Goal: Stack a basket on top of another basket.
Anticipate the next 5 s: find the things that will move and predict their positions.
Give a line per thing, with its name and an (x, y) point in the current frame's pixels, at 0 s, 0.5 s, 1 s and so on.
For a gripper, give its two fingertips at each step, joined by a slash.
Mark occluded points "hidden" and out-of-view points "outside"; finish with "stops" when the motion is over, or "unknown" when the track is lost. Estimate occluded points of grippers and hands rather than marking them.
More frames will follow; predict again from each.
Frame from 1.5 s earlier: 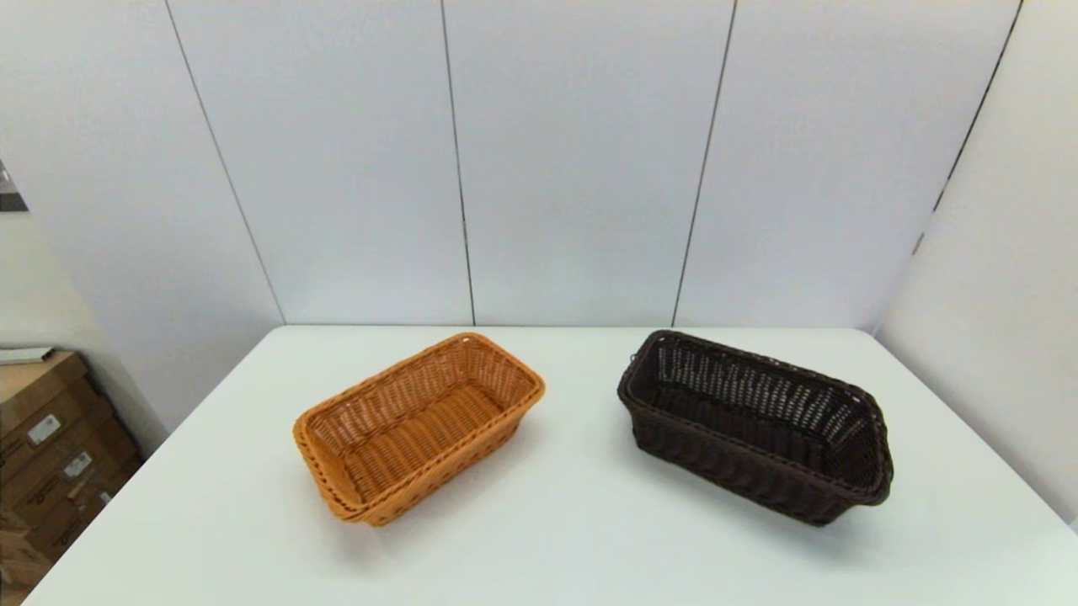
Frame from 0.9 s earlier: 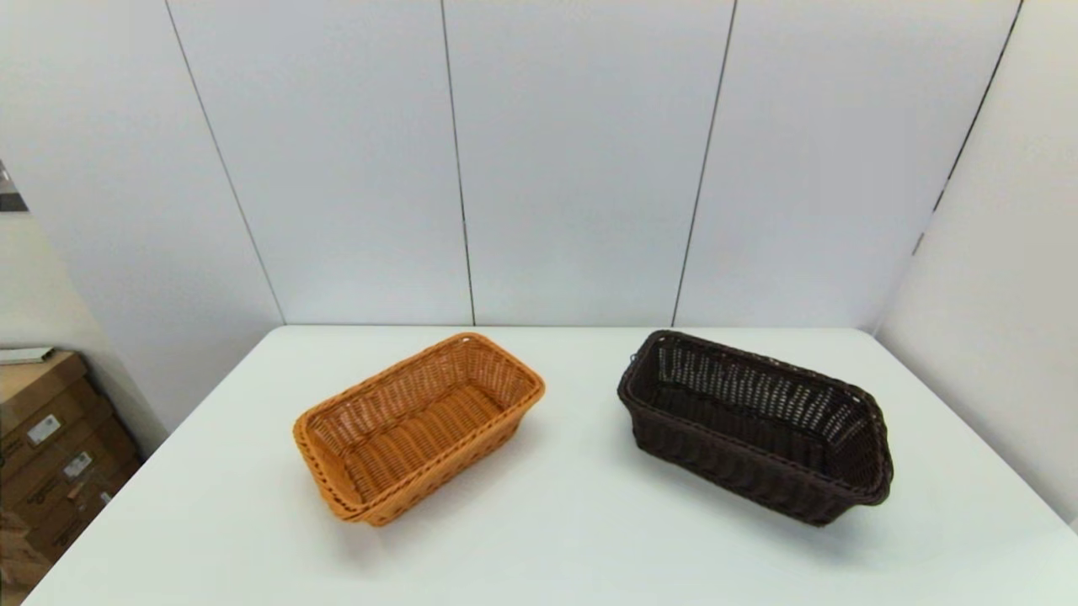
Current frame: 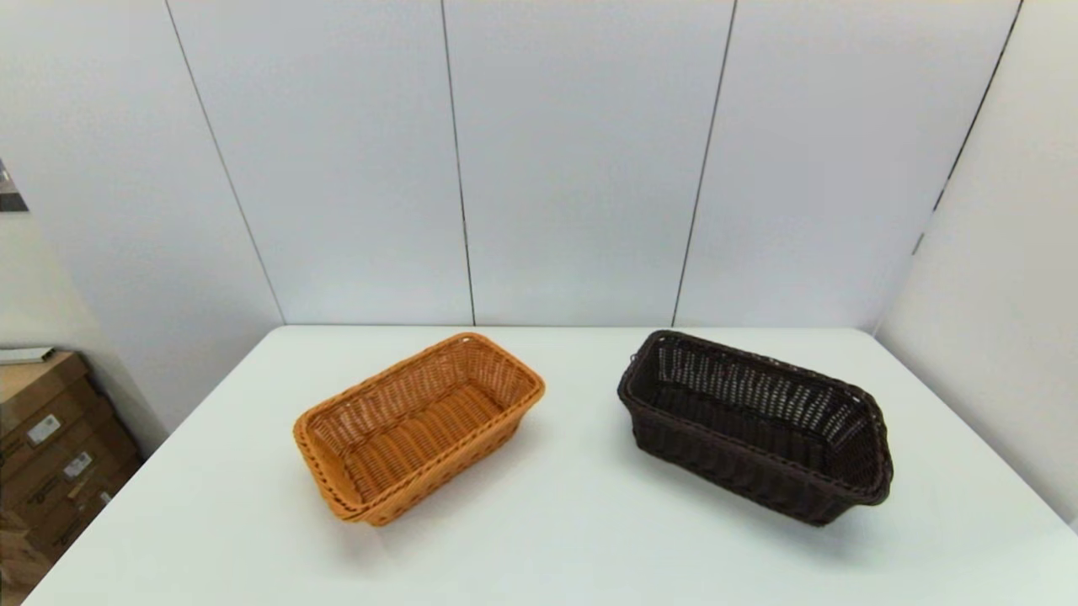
left gripper: outside outside outside (189, 262)/(65, 325) (302, 351)/(195, 420) (366, 426)/(268, 499) (368, 452)/(280, 520) (372, 473)/(295, 532) (364, 479)/(314, 516) (356, 484)/(329, 501) (350, 458)/(328, 470)

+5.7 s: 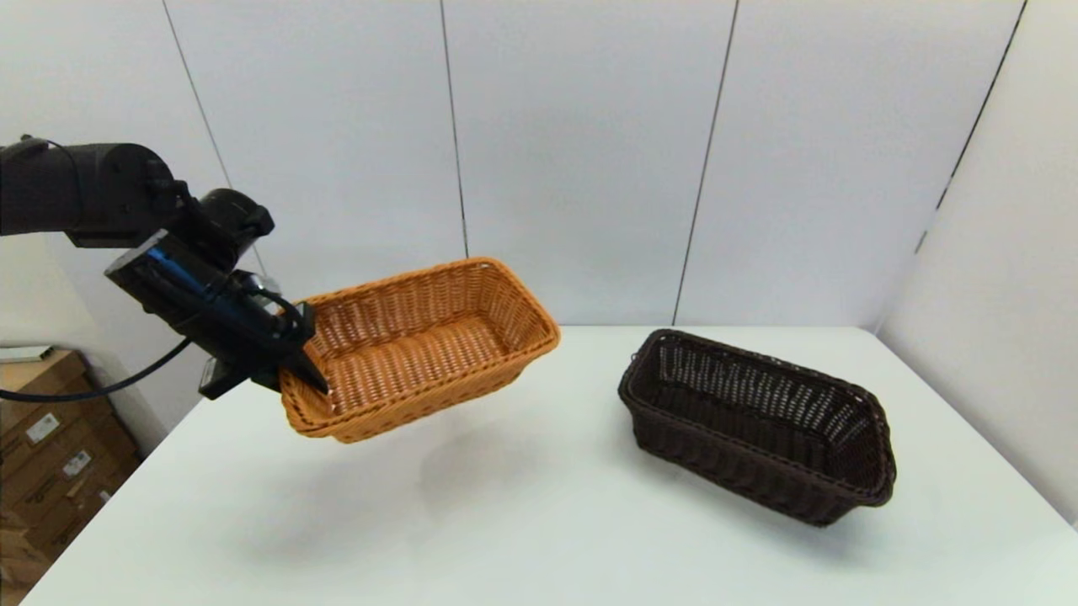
orange wicker basket: (418, 348) (426, 391) (462, 433) (508, 440) (502, 442) (496, 444) (494, 449) stops
left gripper: (328, 392)/(305, 402) (329, 410)/(303, 411) (373, 441)/(351, 437) (418, 450)/(398, 447) (412, 453)/(392, 449) (405, 455)/(385, 452) (404, 460)/(384, 456) (414, 460)/(379, 460) (421, 452)/(371, 462) (393, 402)/(336, 423) (248, 313)/(186, 343)

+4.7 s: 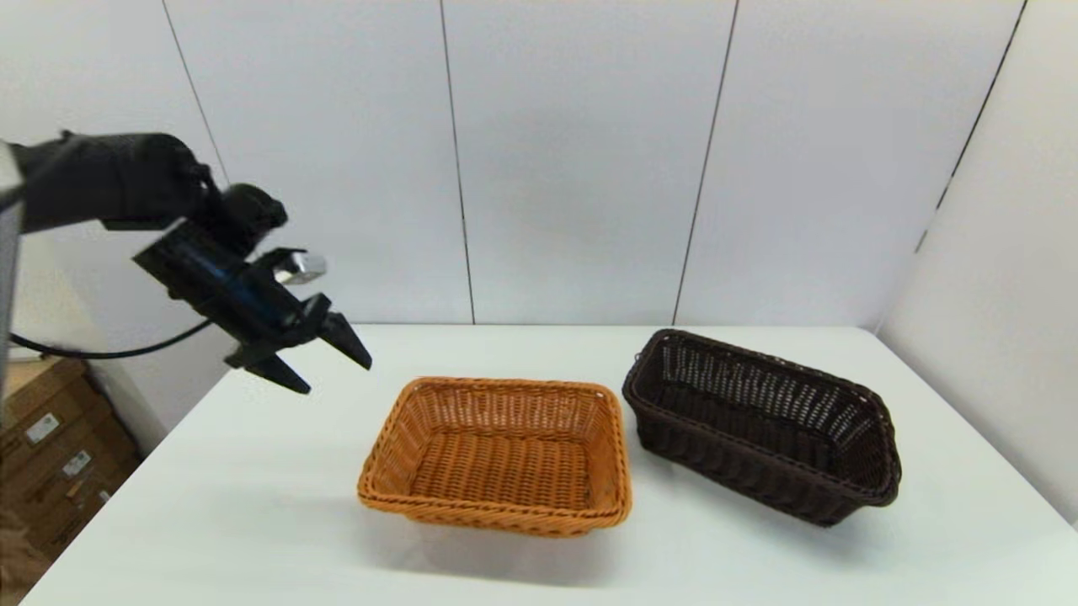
left gripper: (371, 367)/(310, 392) (141, 266)/(78, 300) outside outside outside outside outside outside outside outside outside

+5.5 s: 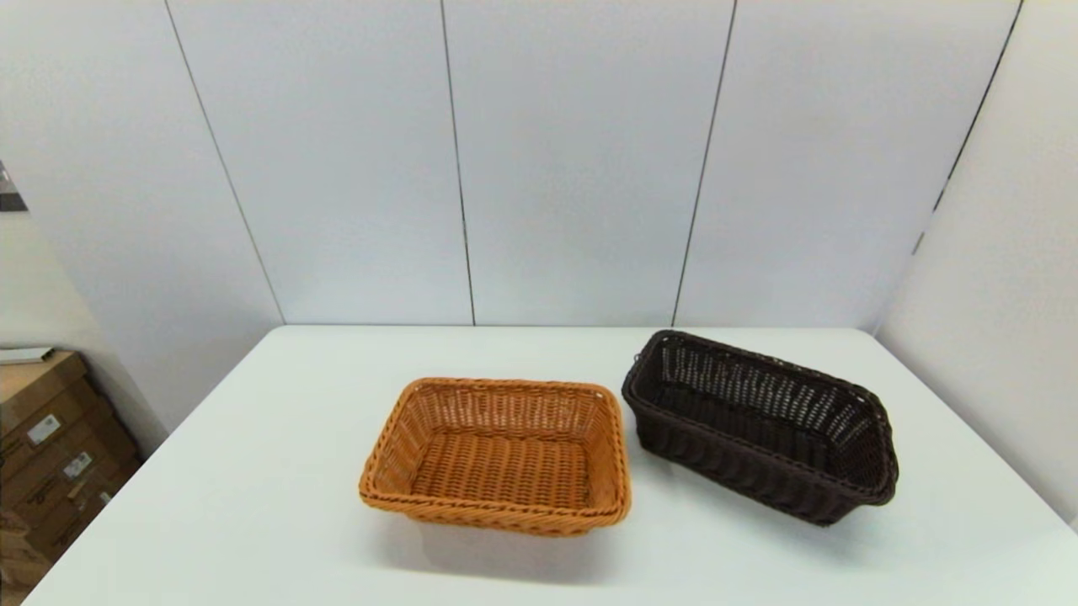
dark brown wicker basket: (761, 426) (761, 426) (761, 426) (761, 426) (761, 426) (761, 426) (765, 433) (793, 421) (827, 377) (808, 330) (727, 325)
right gripper: outside (915, 362)/(1036, 428) (881, 399)/(991, 459) (845, 429)/(939, 481) (820, 448)/(904, 492) (827, 460)/(880, 487) (844, 457)/(867, 471) (875, 434)/(891, 444) (916, 391)/(931, 401) (904, 350)/(921, 363) (831, 341)/(849, 354)

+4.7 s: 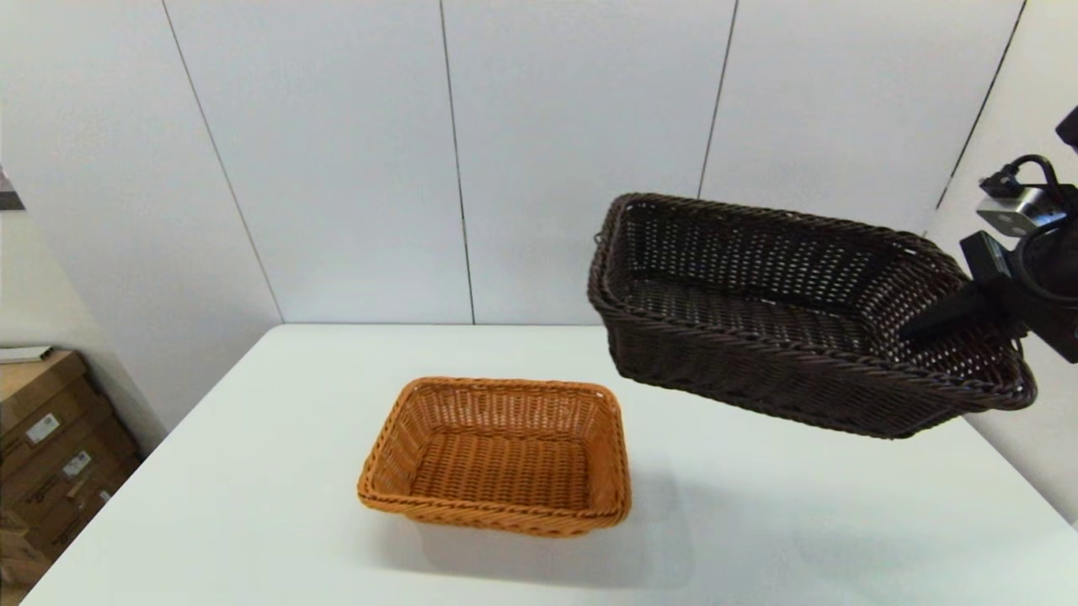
dark brown wicker basket: (802, 315) (690, 330) (578, 346) (473, 362) (477, 385) (496, 384) (485, 397) (480, 405) (480, 415) stops
right gripper: (899, 337)/(918, 350) (797, 344)/(815, 355) (694, 350)/(712, 360) (598, 358)/(616, 366) (594, 374)/(610, 383) (596, 380)/(613, 388) (588, 393)/(605, 401) (582, 401)/(599, 408) (580, 410)/(597, 417) (574, 411)/(603, 422) (568, 409)/(611, 426)

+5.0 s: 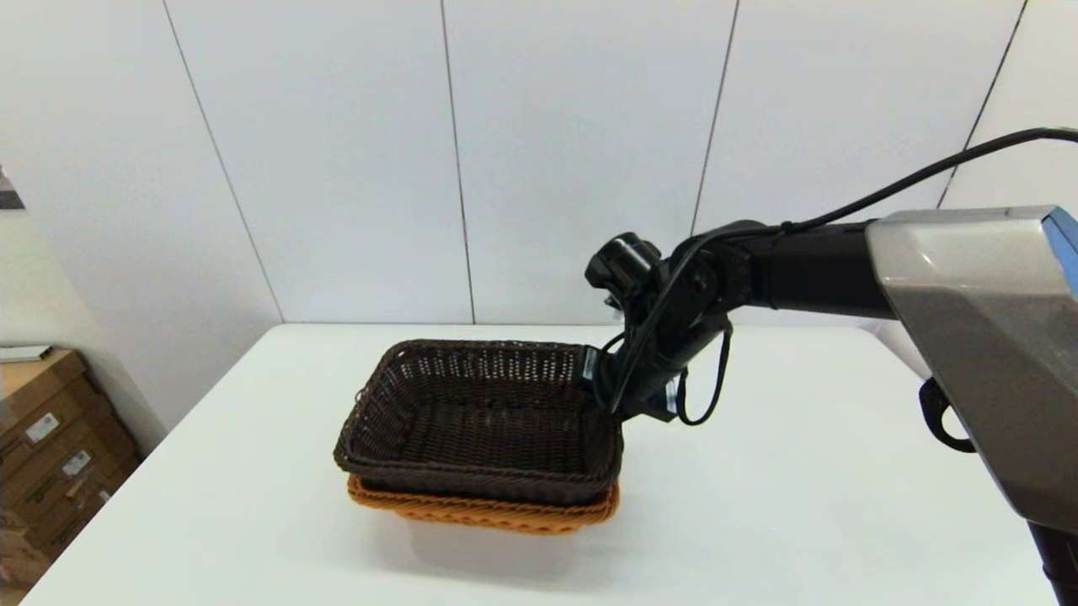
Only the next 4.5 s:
right gripper: (568, 409)/(611, 426) (579, 385)/(641, 407) (677, 333)/(750, 350) outside outside outside outside outside outside outside

